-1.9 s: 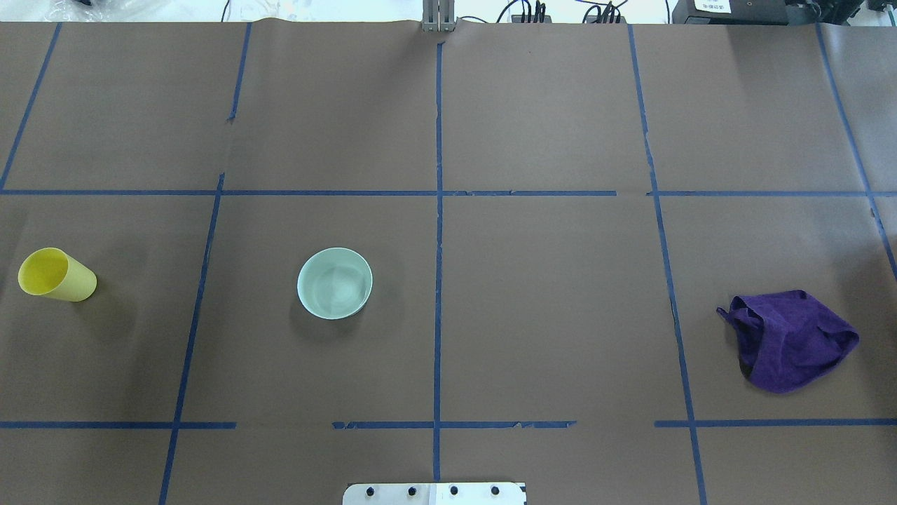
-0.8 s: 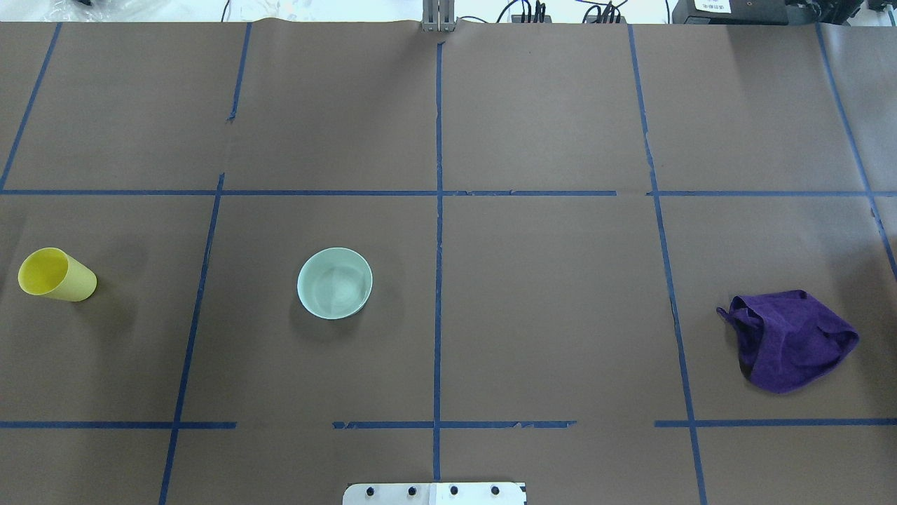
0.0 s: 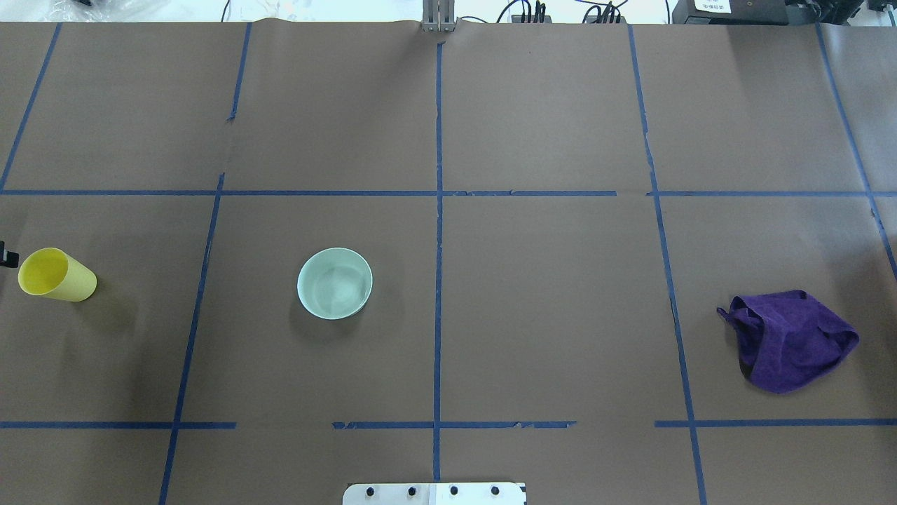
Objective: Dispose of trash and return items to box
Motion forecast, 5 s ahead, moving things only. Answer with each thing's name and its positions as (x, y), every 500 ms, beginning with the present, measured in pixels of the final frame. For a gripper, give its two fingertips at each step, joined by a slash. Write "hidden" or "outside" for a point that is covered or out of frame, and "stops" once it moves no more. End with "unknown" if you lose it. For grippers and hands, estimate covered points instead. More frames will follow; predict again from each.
yellow plastic cup: (56, 275) (56, 275) (57, 275) (59, 274) (61, 270) (43, 239) (3, 192) hidden hidden hidden hidden
robot's left gripper: outside/(36, 264) (13, 274)/(62, 269) (23, 277)/(70, 273) (46, 281)/(72, 279) (66, 277)/(67, 277) (50, 255)/(52, 254) outside outside outside outside outside
robot's right gripper: outside outside outside outside outside outside outside (876, 198)/outside (799, 263)/(854, 260) (752, 320)/(802, 308) (752, 341)/(802, 326)

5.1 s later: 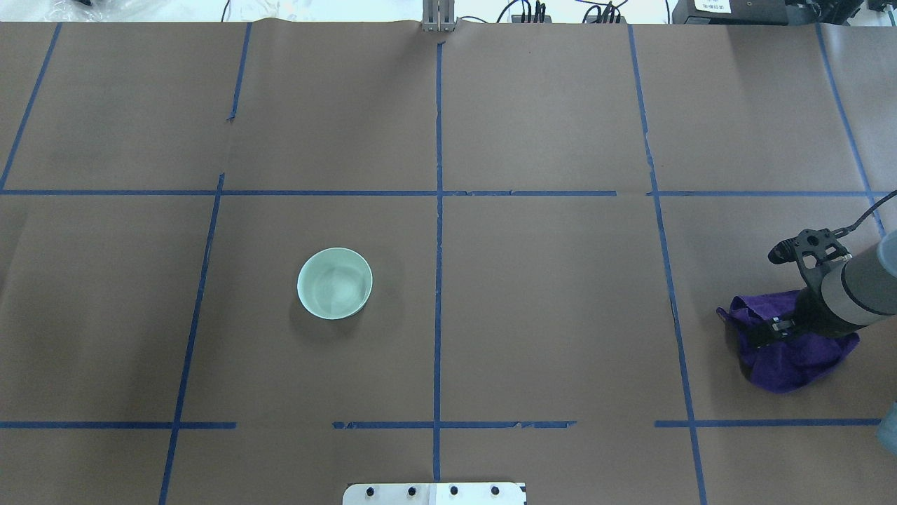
purple cloth: (790, 338) (787, 339) (777, 325) (781, 274) (821, 232) (850, 204) (863, 196) (879, 186) (887, 189) hidden hidden
robot's right gripper: (754, 343)/(803, 328) (765, 350)/(785, 344) (773, 327)/(776, 326) (801, 276)/(804, 275) (844, 232)/(848, 232) (884, 204)/(887, 204) outside outside outside outside outside

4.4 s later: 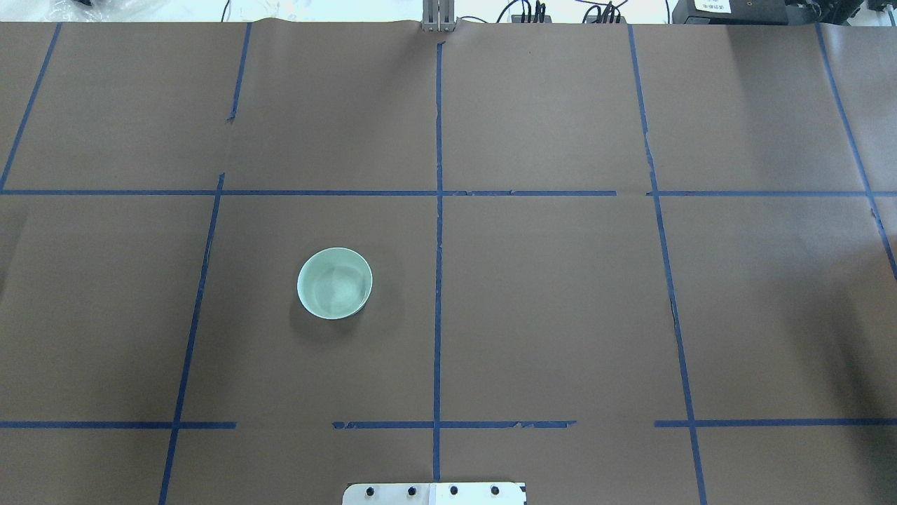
pale green bowl: (335, 283) (335, 283) (335, 283) (335, 283) (335, 283) (335, 283) (335, 283) (334, 275) (333, 263) (270, 211) (163, 159)
robot's left gripper: outside outside (38, 200)/(85, 198) (128, 229)/(173, 221) (209, 261)/(256, 248) (277, 285)/(326, 272) (294, 307)/(338, 295) (310, 305)/(330, 300) (319, 294)/(321, 293) (272, 225)/(274, 225) (154, 172)/(156, 172)

